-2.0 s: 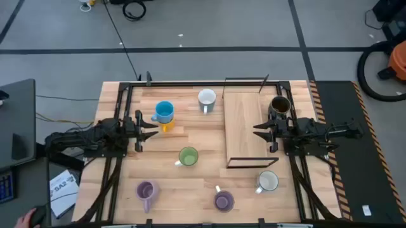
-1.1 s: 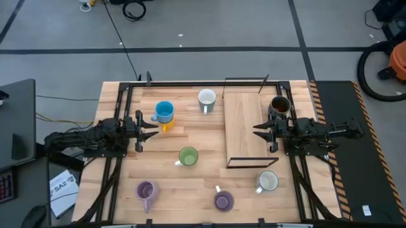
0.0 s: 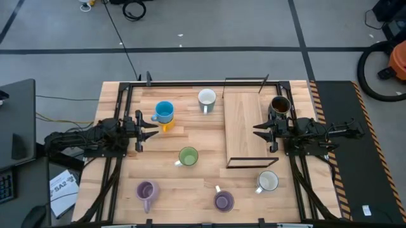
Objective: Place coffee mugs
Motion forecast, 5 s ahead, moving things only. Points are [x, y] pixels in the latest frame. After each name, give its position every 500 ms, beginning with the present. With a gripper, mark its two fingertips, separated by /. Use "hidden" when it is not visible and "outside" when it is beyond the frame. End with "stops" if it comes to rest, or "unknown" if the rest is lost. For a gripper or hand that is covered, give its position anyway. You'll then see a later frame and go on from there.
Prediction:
blue mug: [164, 112] [164, 112] [164, 112] [164, 112] [164, 112] [164, 112] [164, 112] [164, 111] [166, 104] [188, 98] [213, 95]
robot's left gripper: [159, 126]/[159, 132] [152, 112]/[153, 117] [147, 103]/[150, 109] [153, 108]/[158, 116] [153, 112]/[159, 120] [154, 114]/[157, 118] [155, 115]/[156, 117] [155, 114]/[157, 116] [156, 105]/[158, 107] [177, 100]/[178, 102] [203, 96]/[204, 99]

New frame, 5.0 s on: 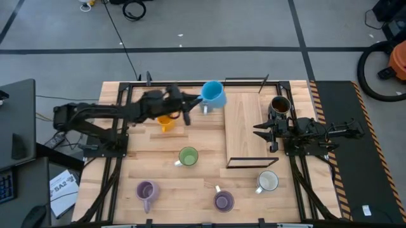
blue mug: [213, 95] [237, 88] [237, 94] [235, 95] stops
robot's left gripper: [203, 96]/[204, 99] [226, 90]/[227, 92] [227, 96]/[228, 98] [225, 96]/[227, 97] [224, 93]/[225, 95] [224, 93]/[225, 96] [223, 92]/[226, 97] [222, 89]/[227, 95] [216, 93]/[219, 101] [197, 114]/[198, 122] [195, 119]/[196, 127]
robot's right gripper: [253, 131]/[253, 127] [253, 131]/[253, 127] [253, 131]/[253, 127] [253, 131]/[253, 127] [253, 131]/[253, 126] [253, 131]/[253, 126] [253, 131]/[253, 126] [253, 131]/[253, 126] [256, 128]/[255, 124] [264, 125]/[262, 119] [265, 110]/[265, 103]

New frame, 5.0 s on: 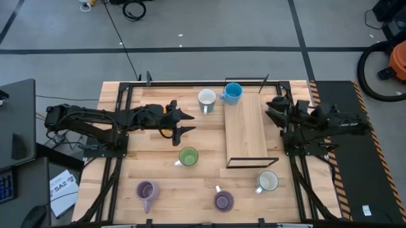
dark gray mug: [279, 108] [279, 108] [279, 108] [279, 108] [279, 108] [279, 108] [279, 108] [279, 108] [279, 108] [281, 105] [274, 100]
robot's right gripper: [265, 110]/[265, 103] [268, 108]/[272, 103] [273, 111]/[279, 107] [273, 110]/[279, 107] [274, 110]/[280, 106] [271, 112]/[277, 108] [273, 111]/[276, 109] [273, 112]/[274, 111] [273, 112]/[273, 112] [276, 110]/[276, 110] [266, 102]/[267, 102]

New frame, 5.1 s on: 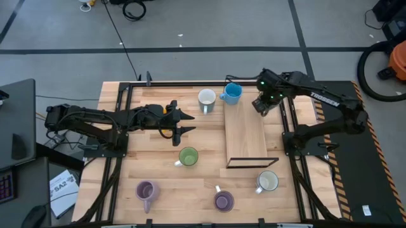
dark gray mug: [271, 99] [259, 99] [255, 98] [255, 96] stops
robot's right gripper: [263, 102]/[263, 102] [251, 100]/[252, 100] [248, 97]/[248, 97] [247, 94]/[247, 94] [244, 93]/[246, 92] [240, 92]/[245, 91] [239, 88]/[244, 87] [228, 90]/[232, 87] [215, 96]/[217, 91] [208, 98]/[208, 92] [204, 106]/[203, 100]

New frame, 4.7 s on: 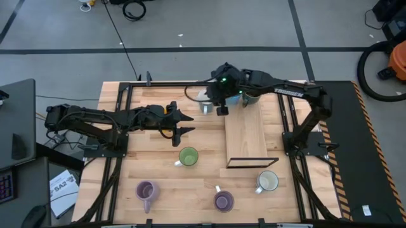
white and pale gray mug: [207, 101] [207, 101] [207, 101] [207, 101] [207, 101] [207, 101] [206, 102] [205, 99] [207, 99] [219, 105] [235, 111]
robot's right gripper: [206, 101]/[205, 95] [205, 107]/[204, 102] [209, 106]/[208, 101] [208, 106]/[207, 102] [208, 107]/[207, 103] [208, 106]/[208, 105] [207, 107]/[207, 106] [204, 105]/[203, 105] [207, 103]/[207, 102] [217, 110]/[217, 110] [231, 117]/[231, 117]

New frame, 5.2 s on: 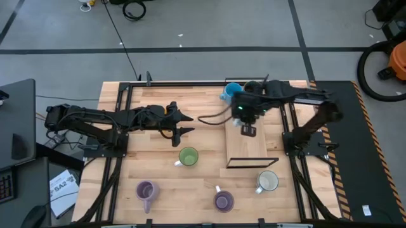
white and pale gray mug: [242, 114] [249, 114] [255, 114] [256, 111] [255, 110] [255, 110] [255, 110] [255, 110] [255, 110] hidden hidden
robot's left gripper: [194, 120]/[195, 128] [194, 120]/[195, 128] [194, 120]/[195, 128] [194, 120]/[195, 128] [194, 120]/[195, 128] [194, 120]/[195, 128] [194, 120]/[195, 128] [194, 120]/[195, 128] [187, 109]/[191, 117] [172, 112]/[178, 118] [173, 116]/[179, 121]
robot's right gripper: [242, 119]/[242, 118] [257, 123]/[257, 123] [255, 119]/[255, 119] [255, 116]/[255, 115] [254, 115]/[255, 113] [254, 115]/[255, 113] [253, 116]/[255, 111] [252, 113]/[254, 107] [249, 116]/[251, 110] [238, 123]/[239, 118] [232, 125]/[233, 119]

